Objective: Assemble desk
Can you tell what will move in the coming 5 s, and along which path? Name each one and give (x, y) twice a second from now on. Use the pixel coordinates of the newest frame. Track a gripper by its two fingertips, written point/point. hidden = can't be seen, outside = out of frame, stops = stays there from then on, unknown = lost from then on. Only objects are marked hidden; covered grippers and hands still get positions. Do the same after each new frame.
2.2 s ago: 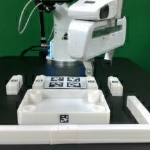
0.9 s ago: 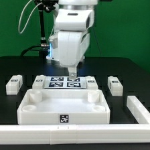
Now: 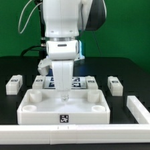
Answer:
white square tabletop: (64, 106) (64, 106) (62, 106) (64, 107) (79, 110) (91, 113) (93, 114) stops
gripper: (64, 100)/(64, 91) (67, 101)/(67, 95) (67, 98)/(67, 98) (67, 98)/(67, 98) (82, 102)/(82, 102) (92, 104)/(92, 103) (92, 107)/(90, 101) (93, 110)/(90, 100) (93, 109)/(90, 99) (107, 88)/(113, 80) (114, 88)/(127, 82)

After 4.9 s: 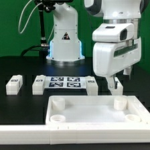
white table leg: (115, 86) (115, 86) (115, 86) (115, 86) (115, 86) (115, 86) (115, 86) (116, 86) (116, 86) (117, 81) (119, 62)
gripper: (114, 88)/(126, 82) (114, 82)/(134, 79) (114, 82)/(136, 79) (112, 80)/(134, 78) (106, 80)/(128, 78) (108, 83)/(129, 82) (108, 85)/(128, 84) (110, 88)/(129, 88) (115, 88)/(124, 88) (115, 78)/(124, 77) (118, 65)/(128, 65)

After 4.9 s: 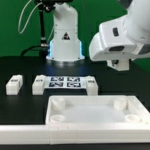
white table leg: (118, 63) (120, 55) (124, 54) (129, 50) (134, 53) (137, 68) (136, 80) (136, 89) (137, 91) (137, 93) (137, 94)
gripper: (117, 64)/(127, 63) (118, 47)/(129, 45) (121, 47)/(132, 46) (125, 26)/(139, 25) (130, 42)/(144, 41) (130, 46)/(144, 46) (129, 63)/(142, 62) (129, 71)/(142, 69) (131, 75)/(144, 74) (129, 76)/(146, 74) (123, 76)/outside

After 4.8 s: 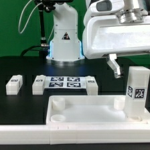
gripper: (126, 76)/(149, 74) (123, 76)/outside (119, 78)/(149, 74) (127, 79)/outside (123, 80)/(146, 77) (127, 79)/(142, 79) (130, 79)/(141, 81) (137, 77)/(147, 81) (124, 77)/outside (125, 80)/outside (131, 81)/(146, 81)

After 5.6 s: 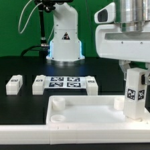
gripper: (133, 81)/(144, 83) (136, 81)/(146, 85) (127, 81)/outside (117, 83)/(149, 82) (124, 84)/(142, 83) (127, 82)/(141, 83) (138, 82)/(144, 85) (127, 80)/(148, 84) (121, 80)/outside (124, 84)/outside (129, 84)/(144, 86)

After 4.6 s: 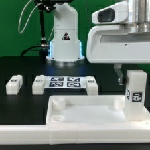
white square tabletop: (93, 114) (93, 114) (93, 114) (93, 114) (93, 114) (93, 114) (93, 114) (93, 114) (90, 112) (89, 111) (89, 112)
white table leg: (135, 97) (134, 98) (135, 98) (136, 98) (136, 98) (135, 98) (134, 98) (134, 98) (131, 98) (129, 98) (128, 98)
gripper: (127, 84)/(148, 85) (129, 84)/(143, 86) (134, 83)/(140, 87) (125, 81)/outside (121, 83)/outside (122, 87)/outside (127, 86)/(142, 86) (131, 85)/(139, 88) (129, 84)/(132, 88) (129, 84)/(130, 89) (131, 73)/(137, 81)

